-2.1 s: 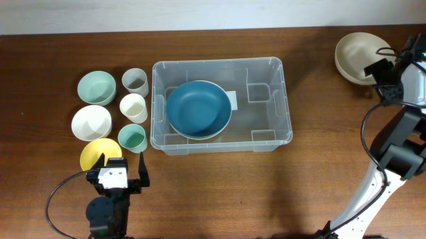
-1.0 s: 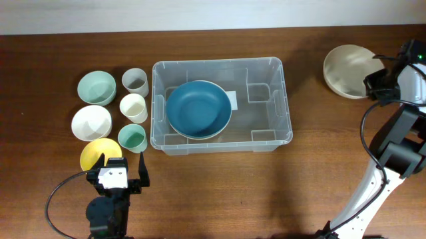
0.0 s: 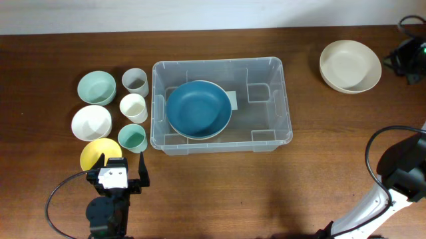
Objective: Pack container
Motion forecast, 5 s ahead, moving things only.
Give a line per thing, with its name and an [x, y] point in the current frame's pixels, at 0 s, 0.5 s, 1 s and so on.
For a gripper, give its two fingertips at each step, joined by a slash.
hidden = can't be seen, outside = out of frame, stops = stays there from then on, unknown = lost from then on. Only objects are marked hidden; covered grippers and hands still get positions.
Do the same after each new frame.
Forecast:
large beige bowl: [350, 66] [350, 66] [350, 66] [349, 69] [347, 72] [351, 67] [358, 57] [339, 48] [268, 47] [204, 75] [197, 86]
robot's right gripper: [384, 61]/[385, 65] [373, 78]/[386, 98] [365, 85]/[378, 103] [361, 89]/[370, 100] [362, 97]/[363, 97] [360, 94]/[360, 94] [367, 86]/[367, 86] [359, 65]/[359, 65] [292, 51]/[292, 51] [233, 82]/[233, 82] [229, 87]/[229, 87]

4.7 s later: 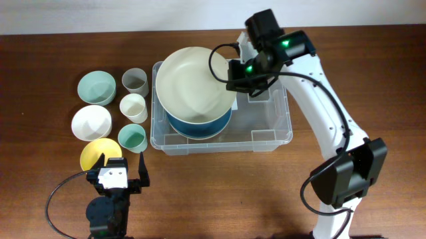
large beige bowl: [196, 85] [198, 87] [198, 94] [197, 98] [196, 101] [197, 104] stops
robot's right gripper: [228, 88]/[228, 88] [229, 91]/[229, 91] [227, 97]/[227, 97] [224, 101]/[228, 102] [225, 102]/[225, 102] [222, 101]/[228, 103] [215, 101]/[233, 105] [220, 77]/[247, 79] [321, 53]/[356, 64] [380, 84]/[409, 106] [383, 93]/[410, 116]

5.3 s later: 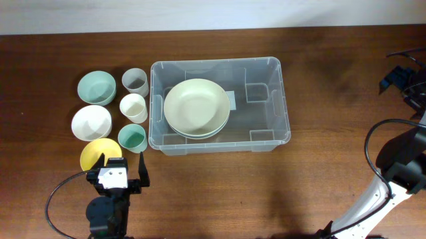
robot's left gripper: [104, 155]/[141, 153] [101, 141]/[141, 143] [68, 109]/[117, 111] [70, 114]/[108, 104] [74, 149]/[101, 126] [76, 166]/[101, 141] [83, 181]/[106, 155] [89, 185]/[109, 162] [95, 178]/[103, 169] [100, 175]/[101, 174] [102, 176]/[102, 176]

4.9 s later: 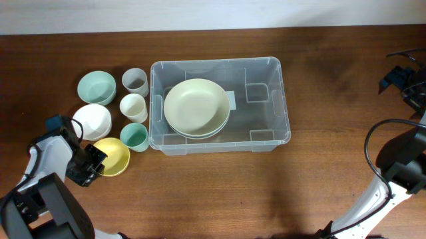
yellow bowl: [109, 157] [99, 165] [79, 127] [117, 78] [227, 30] [262, 60] [260, 81] [257, 89] [255, 96] [253, 102] [251, 106]
robot's left gripper: [102, 175]/[102, 175] [90, 184]/[90, 184] [72, 167]/[72, 167] [80, 75]/[80, 75] [224, 26]/[224, 26] [243, 58]/[243, 58] [242, 81]/[243, 81] [240, 95]/[240, 95] [237, 99]/[237, 99] [236, 100]/[236, 100] [233, 99]/[238, 100]

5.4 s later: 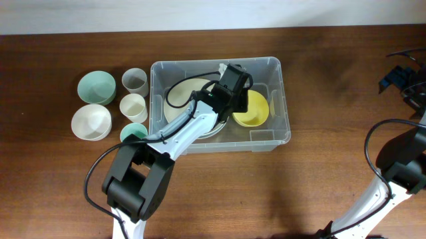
small white bowl: [92, 123] [92, 123] [92, 123] [92, 123] [93, 124] [93, 124] [93, 124] [97, 127] [79, 131] [61, 103] [139, 57]
robot's left gripper: [233, 96]/[241, 97] [234, 72]/[256, 75] [133, 74]/[168, 65] [63, 127]/[87, 100] [81, 167]/[99, 140] [81, 159]/[95, 136] [91, 147]/[94, 142] [94, 143]/[94, 143] [80, 154]/[80, 154] [39, 129]/[39, 129] [143, 57]/[143, 57]

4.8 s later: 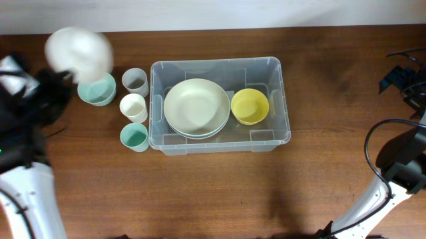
small white bowl: [79, 56] [230, 58] [249, 80] [250, 92] [254, 99] [250, 104] stops
robot's left gripper: [81, 68]/[81, 68] [211, 64]/[211, 64] [230, 84]/[230, 84] [232, 95]/[232, 95] [235, 101]/[235, 101] [232, 101]/[238, 101] [232, 101]/[238, 100] [234, 103]/[234, 103] [227, 97]/[250, 95] [172, 77]/[203, 69] [70, 108]/[93, 81]

